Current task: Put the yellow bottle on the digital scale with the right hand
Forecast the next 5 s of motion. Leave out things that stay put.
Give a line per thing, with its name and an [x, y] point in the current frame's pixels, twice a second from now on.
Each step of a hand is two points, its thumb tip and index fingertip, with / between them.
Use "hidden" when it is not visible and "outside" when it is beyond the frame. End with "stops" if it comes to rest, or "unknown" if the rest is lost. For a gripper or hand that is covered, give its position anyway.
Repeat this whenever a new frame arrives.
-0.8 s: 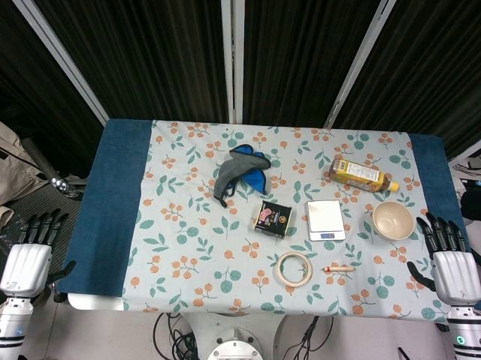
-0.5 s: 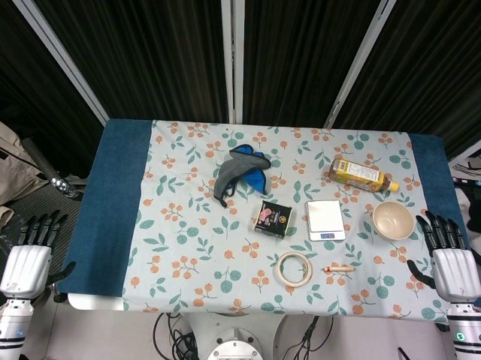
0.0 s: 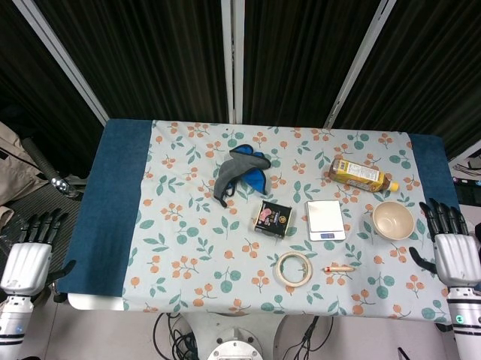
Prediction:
yellow bottle: [362, 175] [362, 175] [362, 175] [362, 175] [359, 174] [346, 170] [338, 190] [335, 207] [335, 212] [332, 211] [331, 210]
left robot hand: [75, 261]/[68, 214] [75, 265]/[69, 218] [69, 272]/[65, 223] [67, 273]/[62, 224] [65, 273]/[60, 224] [66, 272]/[61, 223] [67, 273]/[61, 225] [67, 275]/[60, 227] [67, 275]/[61, 227] [67, 274]/[61, 227] [64, 273]/[57, 225]
right robot hand: [410, 247]/[419, 202] [393, 202]/[398, 157] [380, 189]/[385, 148] [361, 188]/[364, 152] [352, 184]/[353, 158] [341, 181]/[339, 156] [334, 201]/[329, 175] [332, 218]/[324, 193] [331, 222]/[322, 198] [332, 224]/[318, 190] [353, 218]/[342, 174]

